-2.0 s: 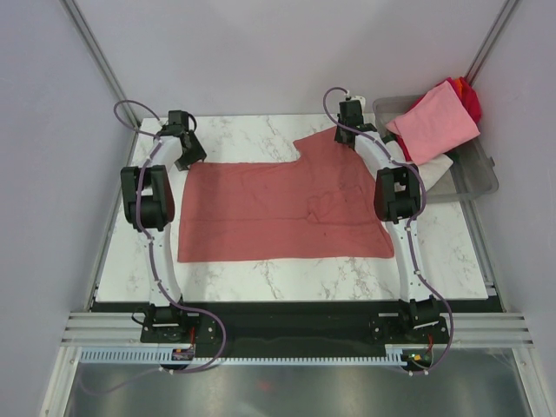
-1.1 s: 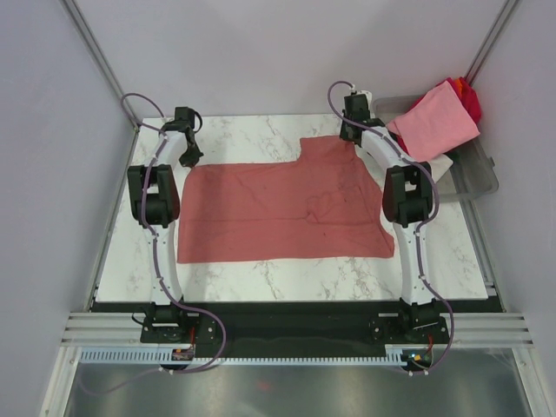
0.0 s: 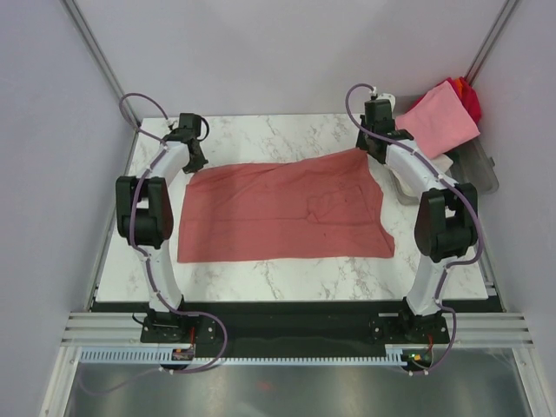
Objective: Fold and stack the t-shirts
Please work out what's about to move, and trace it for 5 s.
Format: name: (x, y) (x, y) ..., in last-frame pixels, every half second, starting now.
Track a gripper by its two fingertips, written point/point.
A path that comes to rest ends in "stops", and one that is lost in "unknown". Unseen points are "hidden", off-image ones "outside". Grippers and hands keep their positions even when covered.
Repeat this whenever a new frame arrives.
dusty red t-shirt: (288, 208) (287, 213) (286, 218) (286, 222) stops
robot's left gripper: (195, 170)/(195, 170) (185, 176)/(185, 176) (182, 185)/(182, 185) (181, 194)/(181, 194) (177, 206)/(177, 206) (168, 211)/(185, 198) (192, 209)/(200, 204) (199, 225)/(200, 224) (196, 218)/(198, 217) (225, 210)/(229, 209) (280, 226)/(290, 225)
robot's right gripper: (366, 142)/(366, 142) (363, 153)/(363, 153) (371, 164)/(371, 164) (373, 184)/(373, 184) (374, 207)/(375, 208) (363, 209)/(377, 211) (327, 199)/(340, 199) (325, 207)/(331, 207) (323, 223)/(325, 223) (326, 228)/(345, 228) (363, 205)/(380, 211)

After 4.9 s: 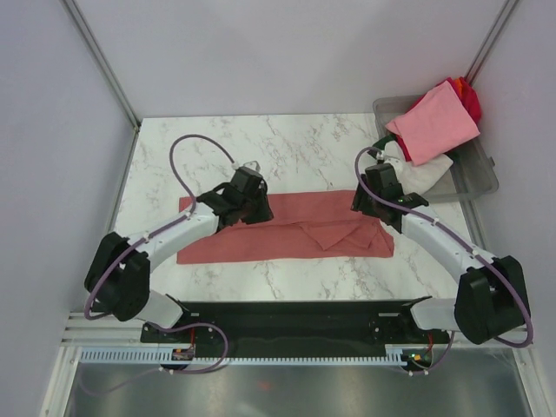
robot's left gripper: (266, 217)/(273, 216) (312, 235)/(323, 235) (321, 245)/(331, 245) (327, 246)/(327, 246) (321, 244)/(321, 244) (310, 248)/(310, 248) (305, 245)/(305, 245) (305, 244)/(305, 244) (304, 245)/(304, 245) (302, 244)/(302, 244) (294, 250)/(302, 248)
robot's right gripper: (355, 204)/(373, 208) (374, 222)/(387, 228) (375, 219)/(387, 225) (376, 220)/(389, 226) (373, 226)/(389, 233) (362, 232)/(377, 237) (350, 240)/(365, 245) (350, 249)/(369, 256) (345, 253)/(356, 259) (341, 251)/(353, 259) (347, 254)/(361, 261)

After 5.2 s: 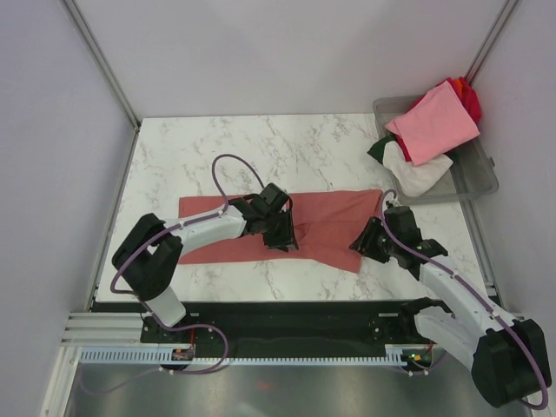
dusty red t-shirt: (279, 228) (279, 228) (275, 217) (260, 185) (257, 184) (261, 186) (276, 191) (299, 207) stops
robot's left gripper: (288, 249)/(297, 248) (258, 223)/(266, 220) (222, 228)/(234, 222) (217, 230)/(229, 224) (215, 226)/(227, 221) (210, 218)/(223, 212) (211, 222)/(225, 216) (236, 254)/(250, 251) (247, 277)/(259, 274) (258, 284)/(264, 283) (259, 290)/(266, 289)
robot's right gripper: (350, 247)/(360, 251) (355, 251)/(362, 254) (345, 220)/(353, 223) (316, 151)/(335, 157) (299, 213)/(316, 218) (247, 235)/(262, 240) (263, 239)/(263, 239) (325, 255)/(339, 259) (333, 275)/(346, 277) (341, 285)/(341, 285) (340, 285)/(340, 285)

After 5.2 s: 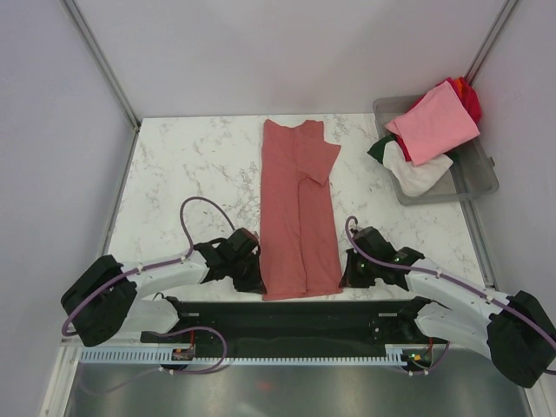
dusty red t-shirt: (299, 208) (299, 199) (299, 180) (298, 175) stops
robot's left gripper: (265, 291)/(265, 291) (266, 258)/(266, 258) (266, 200)/(266, 200) (265, 187)/(265, 187) (242, 197)/(264, 185) (244, 226)/(263, 218) (253, 220)/(269, 213) (255, 198)/(267, 192) (261, 192)/(263, 190) (261, 190)/(261, 190) (262, 178)/(262, 178)
robot's right gripper: (340, 286)/(340, 286) (336, 249)/(336, 249) (330, 193)/(330, 193) (330, 180)/(330, 180) (323, 179)/(342, 185) (331, 217)/(344, 220) (329, 213)/(344, 217) (326, 179)/(336, 181) (329, 181)/(329, 181) (331, 180)/(331, 180) (335, 177)/(335, 177)

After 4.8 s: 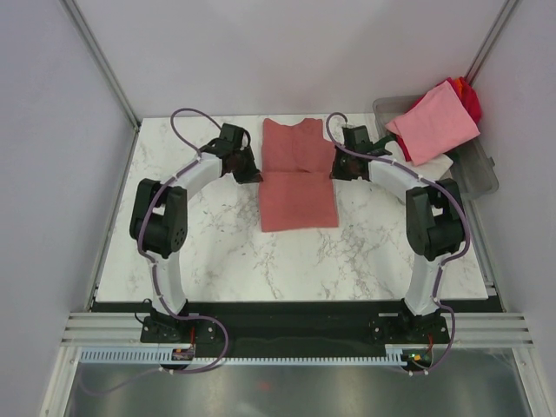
dusty red t-shirt: (298, 175) (299, 173) (299, 173) (299, 173) (299, 173) (299, 173) (299, 177) (298, 197) (300, 202) (298, 198) (298, 185)
robot's left gripper: (261, 180)/(261, 180) (266, 174)/(266, 174) (253, 183)/(271, 177) (247, 216)/(267, 209) (253, 229)/(266, 223) (259, 228)/(268, 224) (269, 227)/(269, 227) (264, 248)/(264, 248) (262, 230)/(262, 230) (260, 186)/(260, 186) (250, 158)/(267, 142)
robot's right gripper: (333, 176)/(333, 176) (338, 176)/(338, 176) (333, 181)/(348, 185) (334, 215)/(348, 219) (330, 223)/(340, 226) (333, 224)/(333, 224) (334, 224)/(334, 224) (340, 234)/(340, 234) (346, 214)/(346, 214) (339, 185)/(339, 185) (325, 151)/(347, 159)

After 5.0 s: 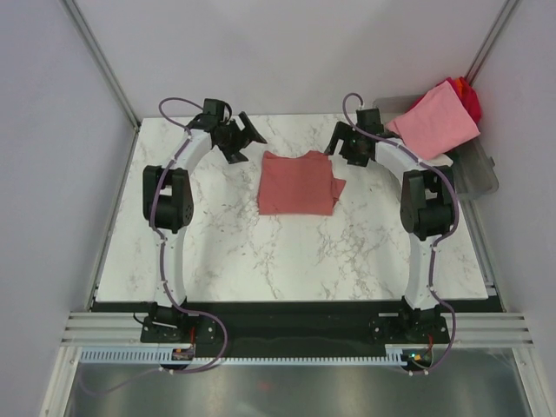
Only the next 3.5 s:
dusty red t-shirt: (298, 184) (298, 184) (298, 184) (281, 185) (236, 184) (190, 183) stops
robot's left gripper: (249, 159)/(266, 143) (248, 178)/(267, 166) (260, 182)/(273, 176) (265, 182)/(265, 182) (159, 196)/(179, 184) (166, 157)/(194, 143) (200, 200)/(227, 191) (203, 230)/(227, 227)
robot's right gripper: (326, 154)/(347, 162) (329, 166)/(344, 172) (332, 164)/(347, 169) (332, 168)/(347, 173) (332, 166)/(347, 171) (333, 171)/(349, 176) (347, 184)/(371, 187) (360, 222)/(384, 226)

